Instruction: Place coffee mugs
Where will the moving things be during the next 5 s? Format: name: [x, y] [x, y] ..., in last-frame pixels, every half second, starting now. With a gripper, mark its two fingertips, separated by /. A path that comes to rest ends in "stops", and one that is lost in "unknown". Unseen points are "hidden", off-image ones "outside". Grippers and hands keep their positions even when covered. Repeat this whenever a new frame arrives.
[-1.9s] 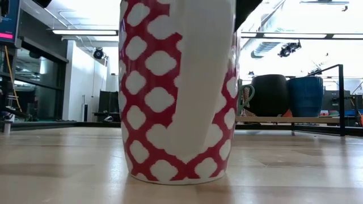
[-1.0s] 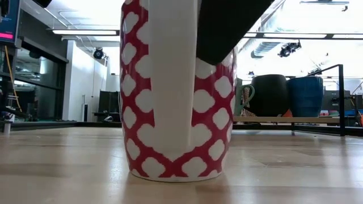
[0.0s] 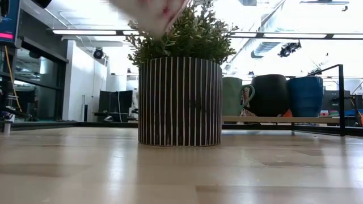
red and white patterned mug: [152, 0] hidden [204, 3] hidden hidden hidden hidden hidden hidden hidden [217, 35]
green mug: [230, 97] [230, 97] [230, 97] [230, 97] [230, 97] [230, 97] [230, 97] [230, 97] [230, 97] [236, 97] [240, 97]
robot's left gripper: outside outside [77, 4]/[70, 2] [103, 12]/[103, 10] [127, 4]/[127, 2] [122, 29]/[121, 27] [113, 31]/[111, 29] [112, 32]/[110, 30] stops
robot's right gripper: outside outside [202, 7]/[202, 7] [195, 49]/[195, 49] [200, 49]/[200, 49] [195, 47]/[195, 47] [195, 57]/[195, 57] [194, 63]/[194, 63] [193, 63]/[193, 63] [204, 59]/[204, 59] [201, 51]/[201, 51]

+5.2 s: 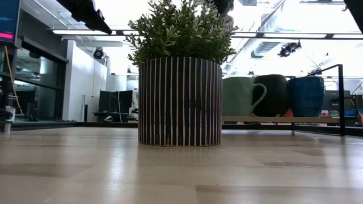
red and white patterned mug: [217, 35] [225, 40] [222, 45] [217, 51] [213, 60] [209, 70] hidden hidden hidden hidden hidden
robot's right gripper: [211, 40]/[211, 40] [218, 43]/[218, 43] [211, 46]/[211, 46] [209, 47]/[209, 47] [203, 66]/[203, 66] [202, 84]/[202, 84] [198, 87]/[198, 87] [198, 91]/[198, 91] [199, 91]/[199, 92] [199, 92]/[199, 92] [196, 89]/[199, 91]

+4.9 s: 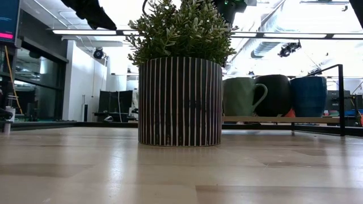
robot's right gripper: [198, 91]/[200, 92] [203, 71]/[205, 73] [201, 29]/[203, 33] [207, 27]/[207, 30] [232, 30]/[232, 37] [266, 42]/[261, 48] [279, 60]/[274, 65] [288, 43]/[283, 47] [294, 63]/[288, 68] stops

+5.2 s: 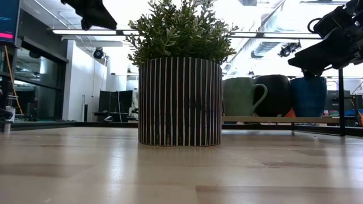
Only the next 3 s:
robot's left gripper: [117, 31]/[117, 28] [120, 5]/[119, 0] outside [70, 12]/[62, 7] [71, 18]/[62, 13] stops

